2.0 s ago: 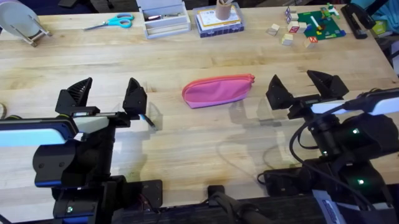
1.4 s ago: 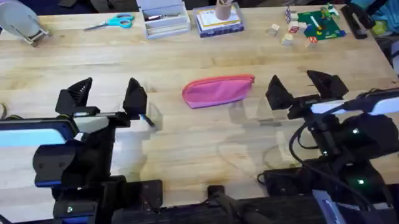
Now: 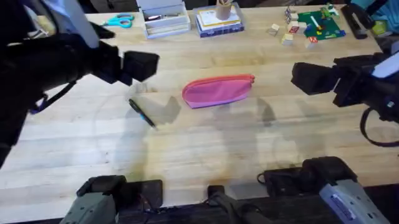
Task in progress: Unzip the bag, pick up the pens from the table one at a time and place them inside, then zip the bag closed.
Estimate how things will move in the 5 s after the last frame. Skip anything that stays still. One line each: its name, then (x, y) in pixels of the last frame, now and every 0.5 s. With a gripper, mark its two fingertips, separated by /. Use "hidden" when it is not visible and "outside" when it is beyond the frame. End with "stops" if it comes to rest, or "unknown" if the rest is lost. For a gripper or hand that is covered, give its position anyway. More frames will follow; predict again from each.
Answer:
robot's left gripper: (116, 31)/(152, 49) (183, 64)/(195, 95) (192, 75)/(199, 101) (195, 82)/(201, 103) (198, 91)/(198, 91) stops
robot's right gripper: (298, 62)/(337, 58) (298, 62)/(336, 58) (298, 62)/(336, 58) (298, 62)/(336, 58) (296, 64)/(334, 60) (270, 76)/(299, 62) (266, 89)/(279, 58) (257, 96)/(260, 65) (254, 96)/(255, 67) (253, 89)/(255, 59) (249, 78)/(249, 76)

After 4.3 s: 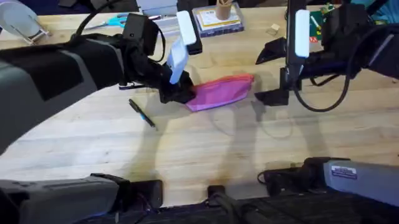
pink zippered pencil pouch: (219, 93) (221, 91) (222, 90) (223, 88) (227, 85) (228, 83) (222, 87) (212, 95) (216, 95) (222, 95) (223, 95)
robot's right gripper: (254, 93)/(255, 64) (250, 86)/(251, 67) (249, 78)/(249, 78) (256, 68)/(256, 68) (261, 61)/(261, 61) (264, 58)/(264, 58) (248, 62)/(248, 61) (214, 90)/(214, 90) (232, 72)/(232, 72) (244, 82)/(247, 41) (256, 84)/(261, 49)

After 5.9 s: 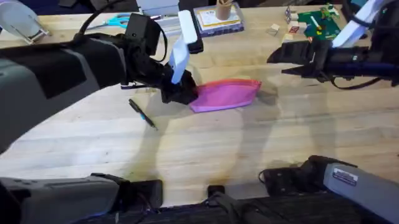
robot's right gripper: (269, 58)/(283, 68) (269, 70)/(284, 86) (255, 74)/(264, 91) (245, 70)/(255, 85) (245, 65)/(253, 80) (251, 54)/(257, 69) (257, 46)/(267, 60) (266, 59)/(284, 71) (265, 64)/(285, 73) (254, 77)/(267, 85) (247, 76)/(257, 86)

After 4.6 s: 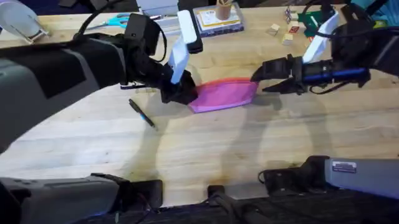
robot's right gripper: (252, 78)/(263, 87) (245, 76)/(255, 84) (242, 71)/(250, 80) (244, 57)/(252, 66) (247, 51)/(258, 59) (277, 51)/(300, 56) (268, 76)/(293, 78) (252, 83)/(281, 89) (239, 83)/(267, 94) (232, 78)/(258, 89) (233, 82)/(251, 89)

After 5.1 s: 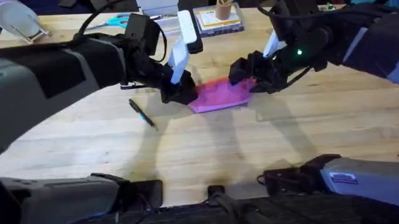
robot's left gripper: (199, 91)/(200, 93) (199, 91)/(200, 93) (199, 91)/(200, 93) (199, 91)/(200, 93) (199, 92)/(200, 93) (199, 91)/(199, 93) (198, 91)/(199, 93) (198, 91)/(199, 92) (196, 80)/(202, 104) (177, 64)/(188, 91) (169, 57)/(182, 86)
robot's right gripper: (234, 82)/(250, 88) (242, 85)/(244, 85) (243, 84)/(244, 84) (243, 77)/(243, 77) (216, 79)/(216, 79) (191, 86)/(191, 86) (186, 84)/(205, 83) (194, 86)/(221, 83) (215, 95)/(242, 82) (230, 93)/(248, 62) (239, 84)/(239, 66)

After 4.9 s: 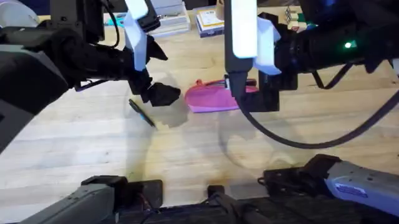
robot's left gripper: (169, 57)/(182, 86) (169, 57)/(182, 86) (169, 57)/(182, 86) (169, 57)/(182, 86) (169, 57)/(182, 86) (169, 57)/(182, 86) (160, 50)/(177, 76) (111, 43)/(147, 54) (107, 73)/(144, 75) (108, 92)/(141, 79) (105, 104)/(135, 88)
robot's right gripper: (239, 95)/(239, 55) (238, 76)/(238, 75) (229, 80)/(229, 80) (225, 87)/(225, 87) (226, 104)/(224, 78) (226, 103)/(224, 77) (233, 93)/(237, 61) (243, 87)/(256, 49) (247, 85)/(261, 45) stops

